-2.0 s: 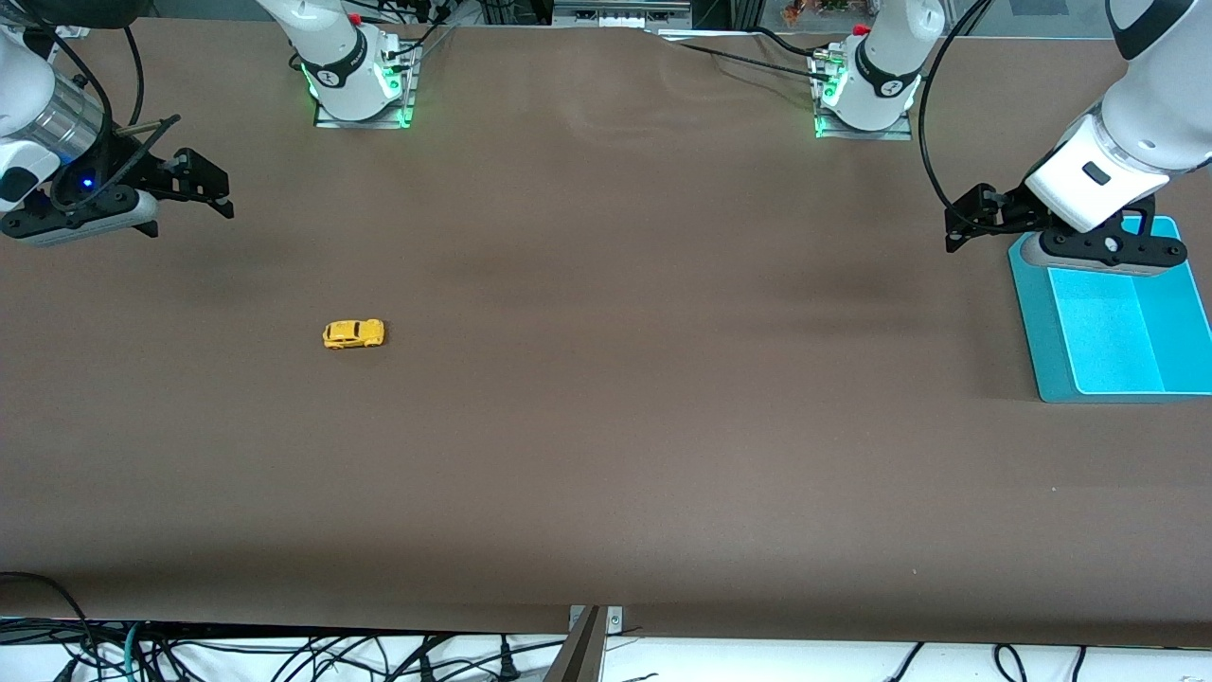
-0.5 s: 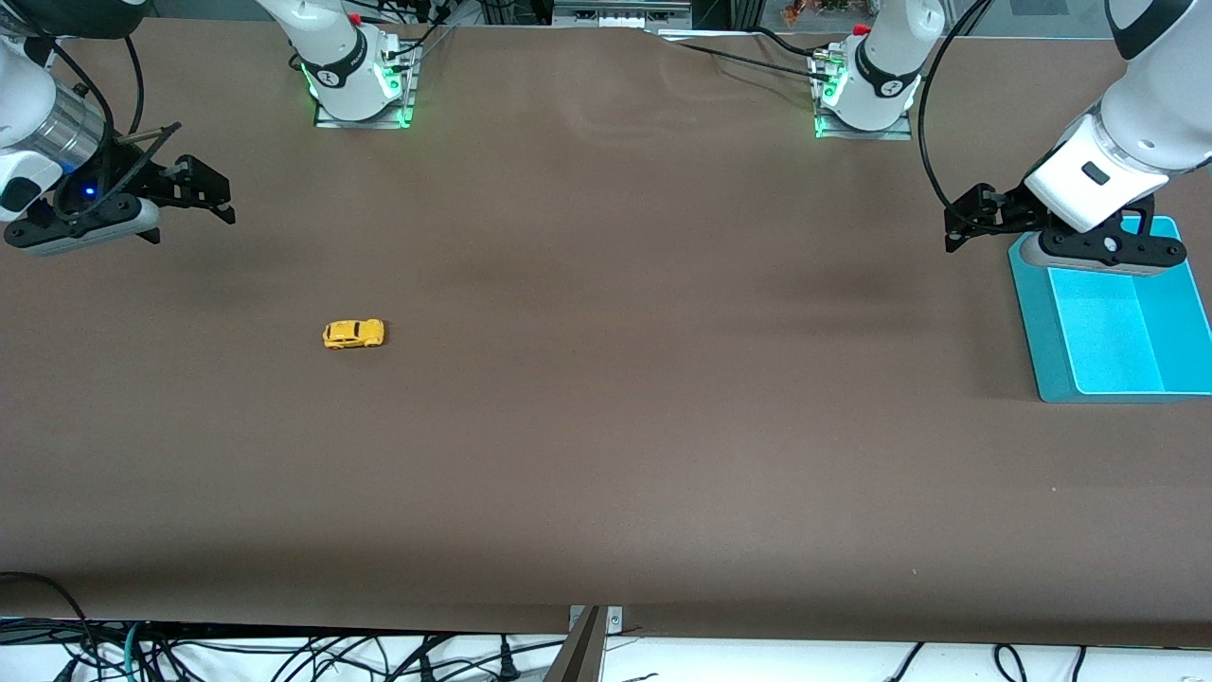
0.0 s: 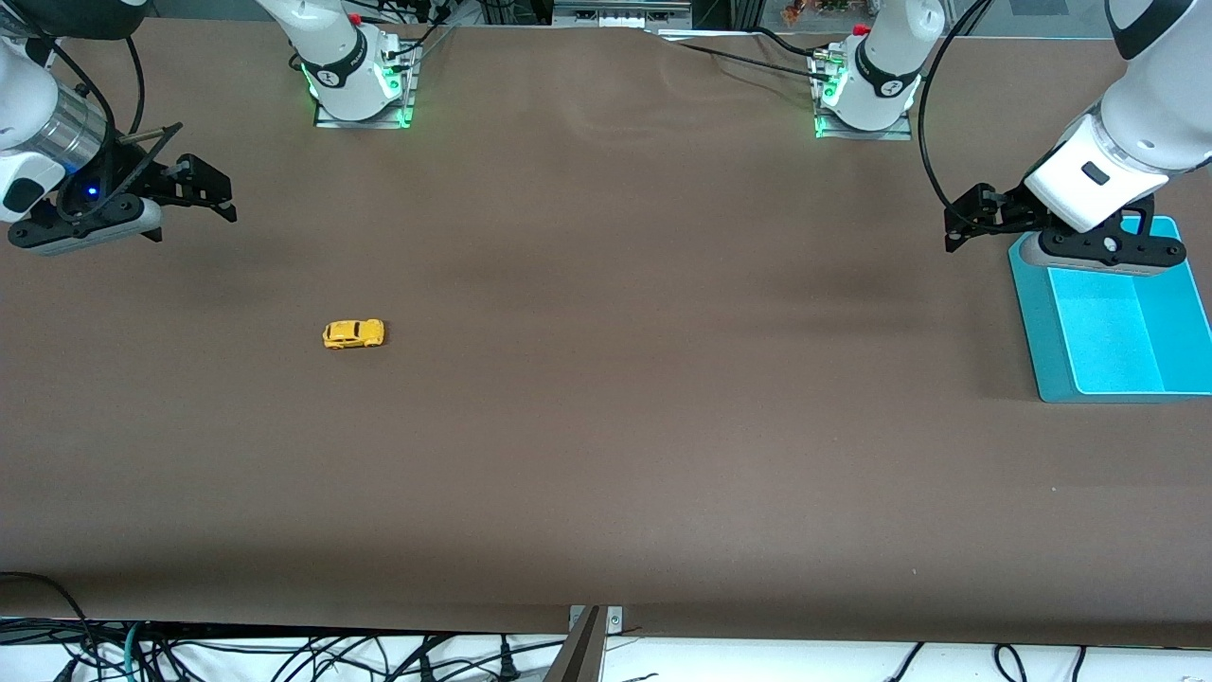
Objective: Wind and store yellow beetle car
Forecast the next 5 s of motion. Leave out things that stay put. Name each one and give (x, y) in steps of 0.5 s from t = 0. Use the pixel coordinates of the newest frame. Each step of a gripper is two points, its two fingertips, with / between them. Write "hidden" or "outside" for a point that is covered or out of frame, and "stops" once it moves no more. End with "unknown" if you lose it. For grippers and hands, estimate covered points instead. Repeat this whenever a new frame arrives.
yellow beetle toy car: (354, 333) (354, 333) (354, 333) (354, 333) (354, 333) (367, 333) (380, 332) (394, 332) (387, 334) (325, 334) (256, 329)
robot's right gripper: (161, 234)/(229, 216) (164, 234)/(231, 216) (187, 241)/(251, 222) (283, 305)/(319, 262) (329, 339)/(343, 292) (340, 344)/(349, 305) (349, 338)/(353, 319) (388, 337)/(391, 317) (389, 341)/(392, 321) (303, 343)/(307, 324) (240, 336)/(245, 317)

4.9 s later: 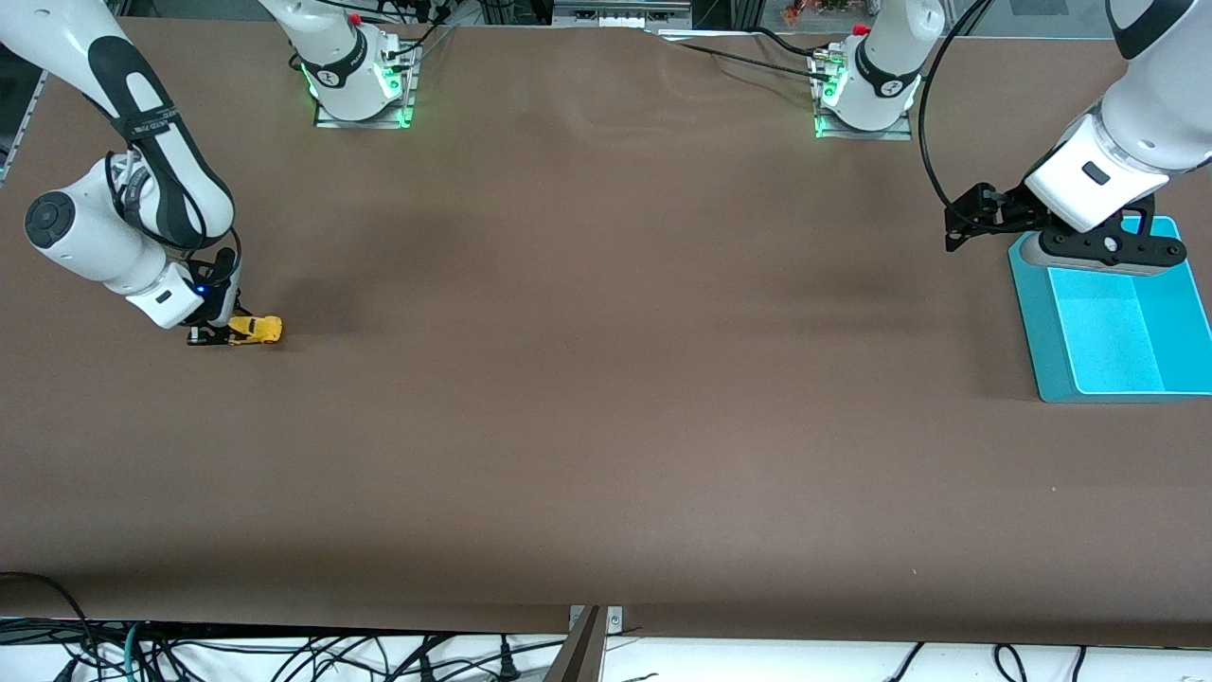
yellow beetle toy car: (254, 330) (271, 328) (453, 335) (774, 353) (997, 356) stops
robot's left gripper: (952, 243)/(1025, 251) (952, 243)/(1025, 251) (952, 243)/(1025, 251) (952, 243)/(1025, 251) (952, 243)/(1025, 251) (944, 247)/(1016, 255) (971, 249)/(1035, 278) (1015, 256)/(1054, 307) (1024, 277)/(1037, 333) (1015, 325)/(1015, 376) (992, 328)/(988, 374)
robot's right gripper: (240, 336)/(245, 317) (246, 341)/(254, 303) (239, 373)/(251, 320) (174, 351)/(206, 296) (146, 309)/(203, 266) (141, 266)/(207, 246) (137, 231)/(204, 225) (146, 223)/(214, 218) (140, 221)/(209, 216) (119, 208)/(193, 204) (122, 211)/(195, 207)

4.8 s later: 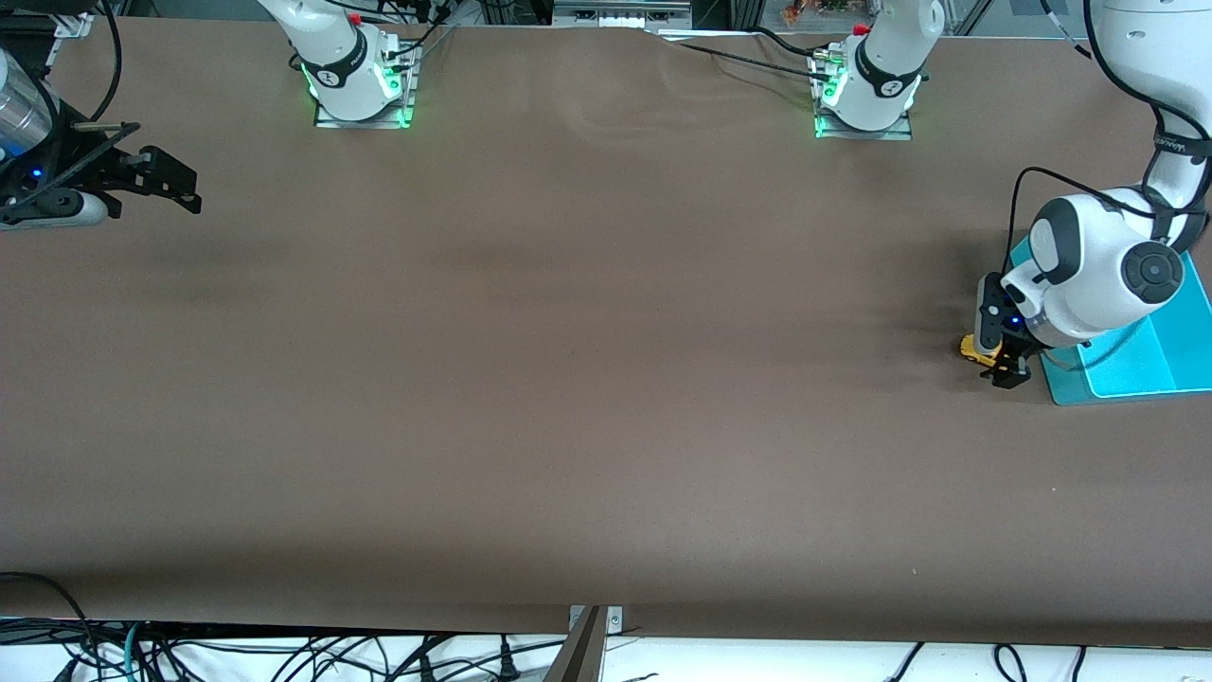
yellow beetle toy car: (992, 354) (992, 354) (994, 353) (1000, 347) (1042, 322) (1110, 296) (1117, 302) (1098, 307) (1095, 307) hidden (1095, 307)
robot's left gripper: (990, 328)/(986, 375) (993, 325)/(990, 371) (986, 337)/(983, 366) (992, 339)/(988, 364) (1023, 304)/(1016, 333) (1124, 271)/(1121, 300) (1105, 293)/(1104, 319) (1122, 291)/(1121, 336) (1141, 264)/(1147, 325) (1034, 266)/(1064, 326) (923, 240)/(982, 281)

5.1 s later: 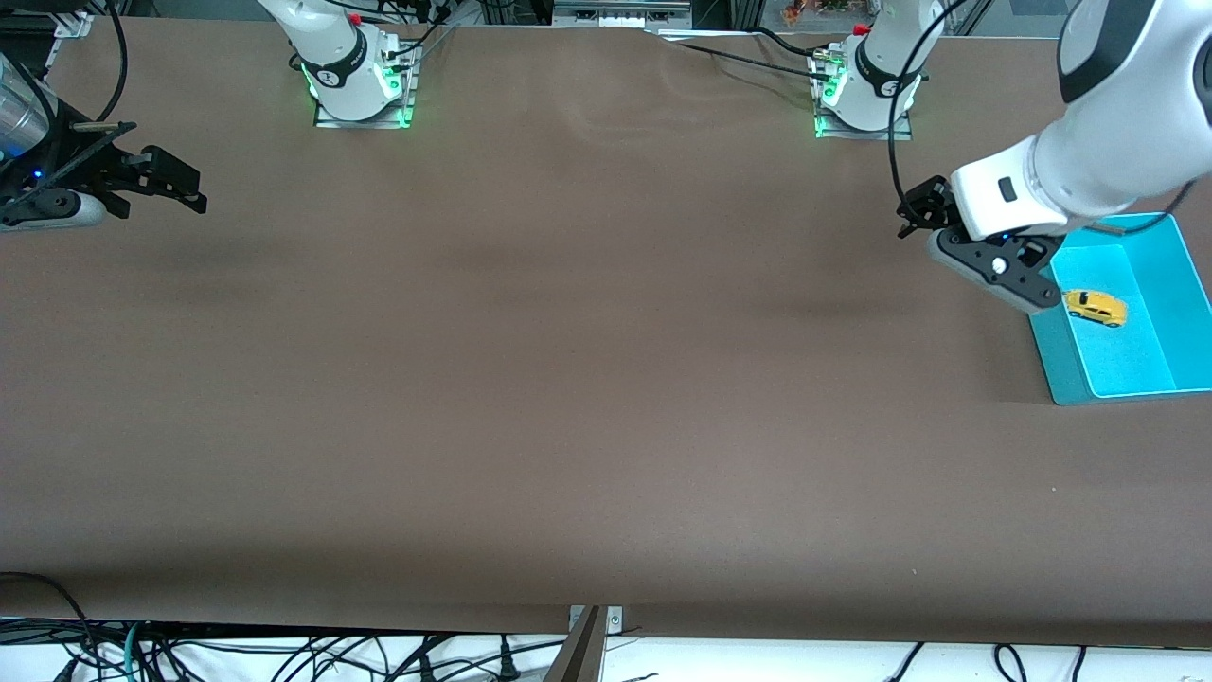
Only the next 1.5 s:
robot's left gripper: (910, 233)/(972, 270) (970, 243)/(1040, 261) stops

